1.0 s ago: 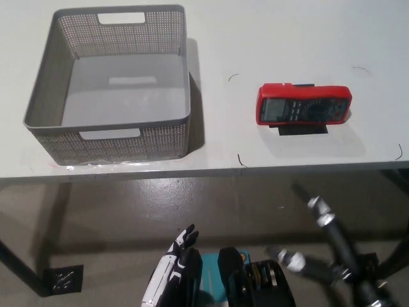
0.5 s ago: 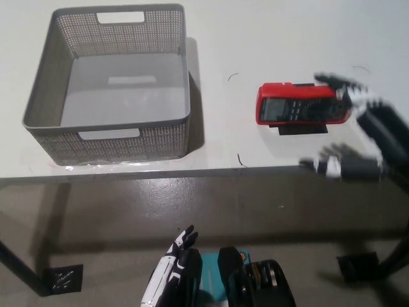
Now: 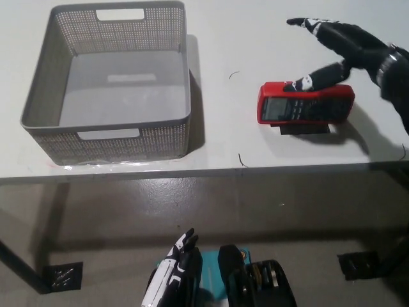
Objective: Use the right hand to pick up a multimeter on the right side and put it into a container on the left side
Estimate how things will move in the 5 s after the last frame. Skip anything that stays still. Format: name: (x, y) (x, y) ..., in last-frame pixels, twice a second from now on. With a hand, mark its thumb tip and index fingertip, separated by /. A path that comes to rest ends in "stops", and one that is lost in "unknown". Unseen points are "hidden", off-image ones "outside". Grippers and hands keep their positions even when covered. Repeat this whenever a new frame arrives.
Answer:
red multimeter: (305, 104) (305, 104) (305, 104) (308, 104) (310, 105) (314, 97) (321, 86) (293, 73) (275, 27) (214, 0) (139, 32)
left robot hand: (195, 249)/(193, 229) (196, 252)/(196, 233) (197, 253)/(200, 234) (198, 252)/(198, 235) (199, 251)/(197, 233) (195, 250)/(197, 231) (194, 251)/(196, 232) (196, 251)/(197, 232) (196, 252)/(197, 234) (195, 259)/(198, 240) (202, 272)/(207, 248)
right robot hand: (284, 88)/(287, 22) (285, 89)/(291, 41) (279, 99)/(288, 52) (285, 127)/(298, 81) (305, 120)/(304, 87) (305, 104)/(320, 84) (315, 88)/(330, 84) (295, 68)/(307, 71) outside outside (114, 40)/(137, 42)

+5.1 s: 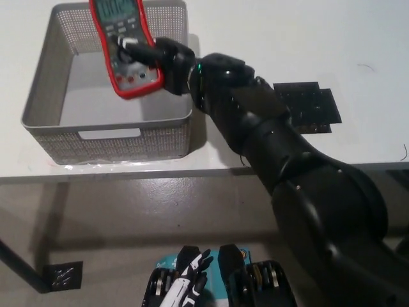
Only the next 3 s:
red multimeter: (125, 40) (135, 62) (141, 72) (155, 69) (150, 63) stops
right robot hand: (114, 40)/(137, 42) (127, 74)/(146, 52) (112, 56)/(142, 24) (134, 26)/(175, 2) (217, 35)/(250, 12) (265, 149)/(293, 85) (259, 279)/(284, 195)

